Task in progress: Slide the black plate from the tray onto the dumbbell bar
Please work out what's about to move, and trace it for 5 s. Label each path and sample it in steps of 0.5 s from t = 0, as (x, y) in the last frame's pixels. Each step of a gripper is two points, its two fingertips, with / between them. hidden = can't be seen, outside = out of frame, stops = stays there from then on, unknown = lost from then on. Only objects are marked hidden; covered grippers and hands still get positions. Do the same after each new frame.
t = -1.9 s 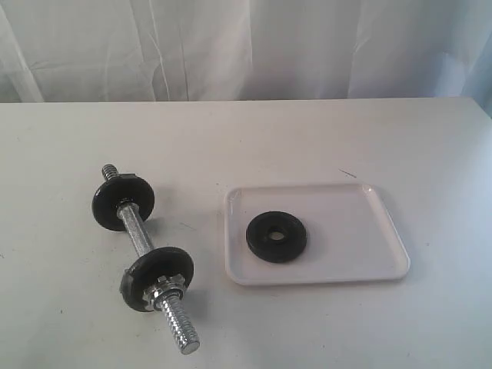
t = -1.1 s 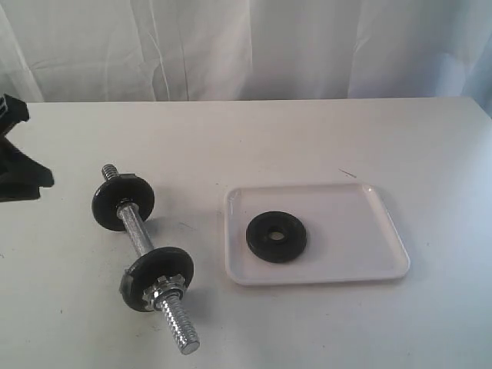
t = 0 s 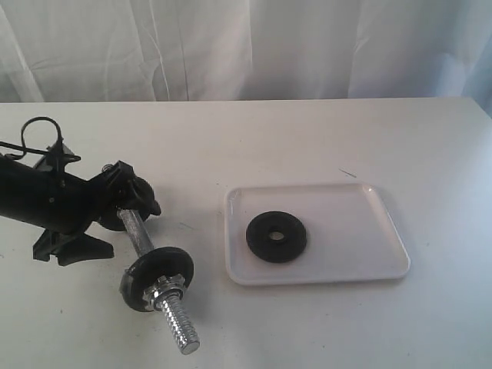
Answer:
chrome dumbbell bar with black plates: (145, 250) (145, 250) (145, 250) (145, 250) (144, 250) (131, 254) (119, 258) (122, 258) (122, 255) (122, 253) (124, 260)
robot's left gripper: (109, 249)/(156, 210) (121, 256)/(166, 215) (129, 248)/(169, 207) (132, 246)/(168, 208) (139, 237)/(153, 222) (137, 238)/(153, 224) (138, 237)/(156, 232) (152, 238)/(168, 240) (153, 224)/(167, 231) (155, 225)/(169, 232) (161, 230)/(174, 239)

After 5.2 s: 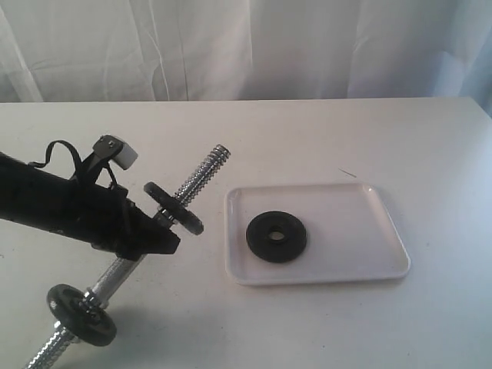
chrome dumbbell bar with black plates: (125, 263) (109, 271) (94, 292) (95, 290) (95, 288) stops
robot's left gripper: (164, 236)/(176, 246) (150, 241)/(162, 254) (135, 257)/(148, 270) (135, 254)/(149, 268) (134, 253)/(148, 266) (133, 250)/(147, 263) (130, 248)/(144, 260) stops
robot's right gripper: outside outside outside outside outside (402, 107)/(402, 107) (265, 166)/(312, 141) (257, 192)/(309, 168) (257, 220)/(305, 195) (251, 246)/(290, 206) (255, 261)/(290, 217)

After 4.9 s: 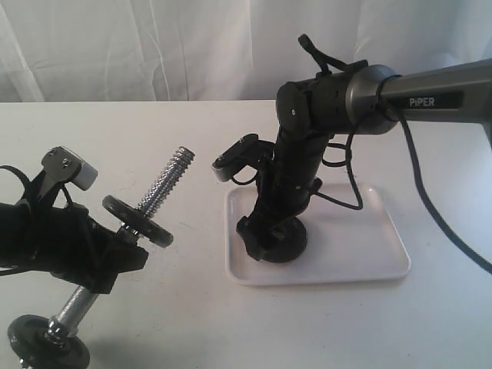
black weight plate: (277, 237) (277, 237) (277, 237) (278, 238) (282, 242) (283, 239) (273, 201) (255, 161) (249, 128) (248, 136) (249, 148)
robot's left gripper: (129, 247)/(144, 260) (129, 247)/(144, 260) (129, 247)/(144, 260) (129, 247)/(144, 260) (129, 247)/(144, 260) (129, 247)/(144, 260) (131, 248)/(145, 261) (132, 248)/(146, 262) (136, 250)/(149, 265) (138, 251)/(151, 266) (144, 256)/(155, 273)
robot's right gripper: (253, 257)/(289, 213) (254, 260)/(290, 217) (257, 265)/(293, 221) (257, 268)/(294, 226) (256, 264)/(296, 230) (265, 271)/(309, 241) (247, 216)/(297, 217) (229, 145)/(270, 175) (221, 104)/(262, 145) (218, 136)/(263, 177) (216, 122)/(261, 165)

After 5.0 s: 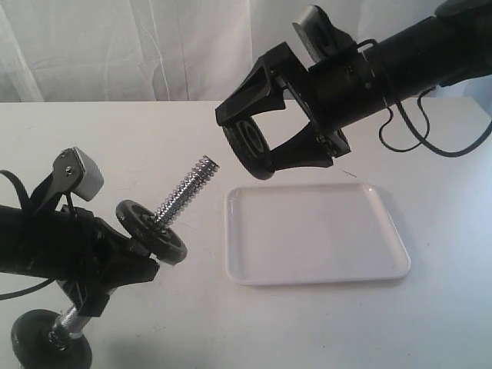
black weight plate: (249, 148) (236, 155) (229, 168) (226, 173) (222, 176) (217, 180) (211, 188) (204, 195) (203, 195) (201, 197) (192, 216)
robot's left gripper: (144, 256)/(155, 273) (147, 259)/(157, 277) (148, 259)/(158, 277) (150, 261)/(159, 280) (151, 264)/(160, 283) (151, 265)/(159, 284) (155, 266)/(162, 287) stops
robot's right gripper: (216, 122)/(261, 165) (199, 130)/(246, 172) (194, 140)/(243, 179) (192, 150)/(241, 187) (180, 158)/(231, 193) (180, 164)/(232, 196) (175, 175)/(229, 205) (167, 190)/(221, 212) (165, 189)/(219, 208) (160, 182)/(217, 207) (161, 167)/(217, 188)

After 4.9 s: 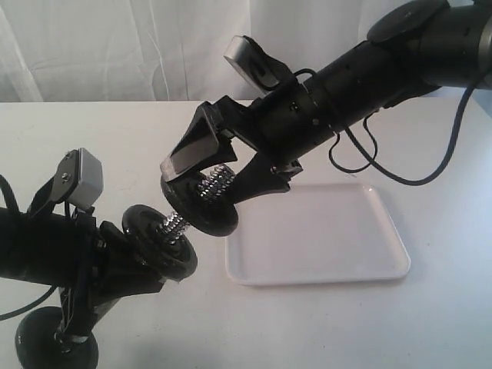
chrome dumbbell bar with black plates: (106, 291) (81, 317) (63, 331) (75, 302) (89, 306) (148, 291) (221, 275) (285, 269) (302, 297) (315, 319) (316, 318)
black weight plate: (199, 202) (163, 271) (138, 310) (144, 281) (161, 302) (219, 294) (287, 251) (346, 221) (374, 268) (397, 306) (398, 304)
robot's left gripper: (156, 265)/(163, 286) (140, 289)/(143, 314) (120, 307)/(117, 336) (128, 269)/(127, 296) (141, 297)/(132, 326) (199, 270)/(192, 297) (278, 240)/(280, 268) (309, 242)/(325, 261) (323, 294)/(334, 318) (352, 306)/(363, 331) (352, 308)/(364, 332)
robot's right gripper: (159, 180)/(216, 203) (223, 146)/(276, 152) (304, 173)/(304, 172) (313, 159)/(314, 159) (388, 69)/(388, 69) (416, 53)/(416, 53) (417, 57)/(418, 57) stops

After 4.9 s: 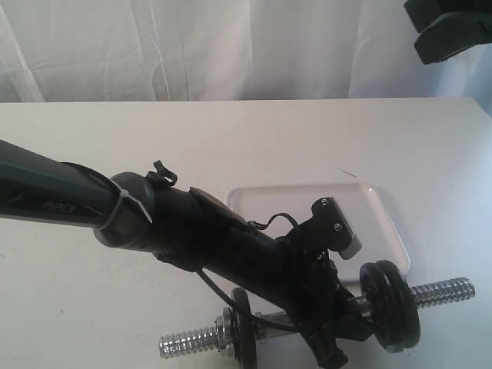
chrome dumbbell bar with black plates: (316, 318) (316, 319) (308, 343) (307, 344) (306, 343) (304, 343) (303, 342) stops
black weight plate: (398, 304) (399, 304) (395, 333) (394, 337) (393, 336) (392, 334) (391, 333) (390, 331) stops
robot's left gripper: (352, 307)/(363, 331) (352, 309)/(365, 332) (345, 333)/(356, 358) (346, 335)/(357, 360) (345, 334)/(356, 358) (345, 334)/(357, 358) (341, 334)/(352, 358) (343, 328)/(361, 364) (332, 330)/(348, 367) (342, 308)/(358, 345) (341, 291)/(356, 330)

